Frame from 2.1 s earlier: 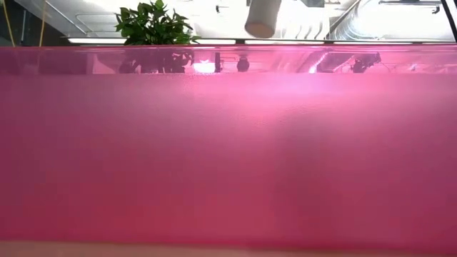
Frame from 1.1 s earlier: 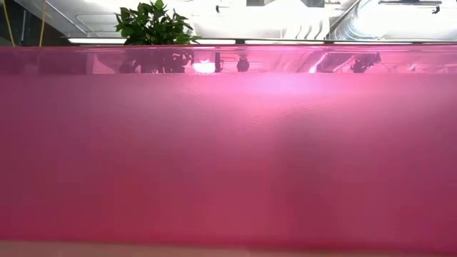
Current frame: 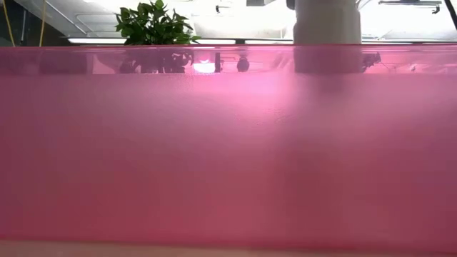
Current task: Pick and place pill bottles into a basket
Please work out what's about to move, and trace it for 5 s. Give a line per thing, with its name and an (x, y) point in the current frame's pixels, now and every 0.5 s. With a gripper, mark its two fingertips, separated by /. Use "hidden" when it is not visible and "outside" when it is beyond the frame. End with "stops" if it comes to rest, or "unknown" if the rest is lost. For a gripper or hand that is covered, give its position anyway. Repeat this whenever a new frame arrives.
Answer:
white pill bottle: (328, 44) (323, 70) (308, 77) hidden hidden hidden hidden hidden hidden hidden hidden
robot's right gripper: outside/(321, 22) (319, 26)/(318, 50) (302, 34)/(304, 56) (303, 70)/(305, 89) (301, 104)/(303, 117) (298, 106)/(301, 120) (304, 108)/(307, 125) (316, 87)/(316, 111) (284, 8)/(291, 46) outside/(269, 1) outside

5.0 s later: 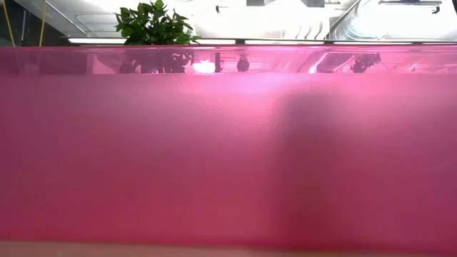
robot's left gripper: outside outside outside outside outside outside (141, 3)/outside (165, 16)/(161, 5) (172, 39)/(163, 24) (186, 48)/(176, 33) (190, 52)/(180, 37)
robot's right gripper: outside outside outside (352, 34)/(351, 52) (361, 29)/(359, 49) (355, 35)/(356, 54) (356, 34)/(356, 53) (368, 40)/(366, 59) (371, 41)/(369, 60) stops

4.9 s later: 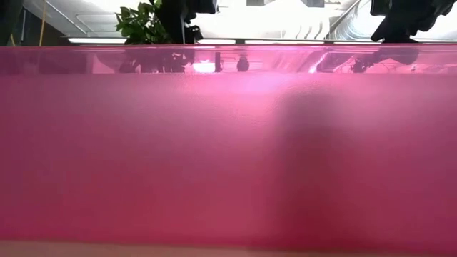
robot's left gripper: (190, 49)/(179, 34) (193, 69)/(182, 56) (193, 85)/(183, 74) (191, 101)/(181, 92) (189, 113)/(178, 107) (190, 118)/(180, 114) (190, 119)/(181, 113) (188, 125)/(179, 119) (189, 125)/(182, 120) (186, 129)/(181, 124) (186, 130)/(182, 125)

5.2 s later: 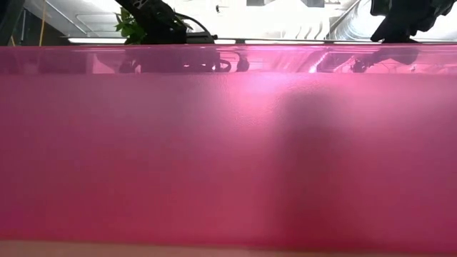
white pill bottle: hidden hidden hidden hidden hidden hidden (185, 34) hidden hidden (186, 19) hidden
robot's left gripper: (185, 129)/(182, 125) (183, 120)/(180, 116) (175, 114)/(171, 110) (172, 88)/(169, 82) (171, 69)/(168, 60) (174, 48)/(171, 35) (181, 6)/outside outside outside outside (192, 33)/(188, 1)
robot's right gripper: (372, 42)/(369, 61) (372, 42)/(369, 61) (372, 42)/(369, 61) (372, 42)/(369, 61) (372, 42)/(369, 61) (373, 42)/(370, 61) (374, 43)/(371, 62) (377, 42)/(372, 62) (383, 40)/(375, 60) (390, 44)/(381, 64) (391, 45)/(381, 64)

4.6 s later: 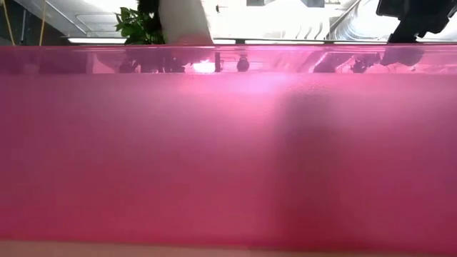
robot's left gripper: outside (199, 37)/(195, 5) (196, 53)/(190, 26) (192, 71)/(184, 47) (188, 77)/(177, 56) (193, 86)/(180, 69) (213, 79)/(202, 60) (225, 90)/(215, 71) (235, 92)/(226, 73) (242, 106)/(233, 88) (245, 113)/(234, 93)

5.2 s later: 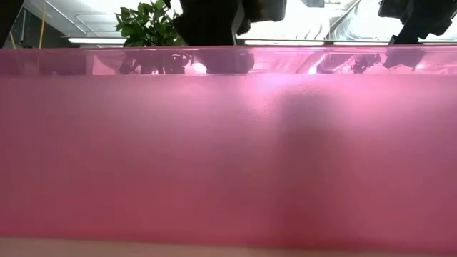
robot's left gripper: (246, 95)/(235, 71) (250, 45)/(242, 12) (243, 12)/outside outside outside outside (172, 38)/(170, 18) (174, 70)/(170, 57) (159, 87)/(152, 78) (157, 95)/(153, 80) (167, 99)/(165, 85)
robot's right gripper: (395, 48)/(385, 67) (395, 48)/(385, 67) (394, 49)/(384, 67) (393, 49)/(384, 68) (390, 49)/(383, 67) (387, 50)/(381, 68) (385, 48)/(379, 66) (383, 48)/(378, 66) (381, 49)/(378, 67) (380, 49)/(378, 68) (371, 41)/(370, 61)

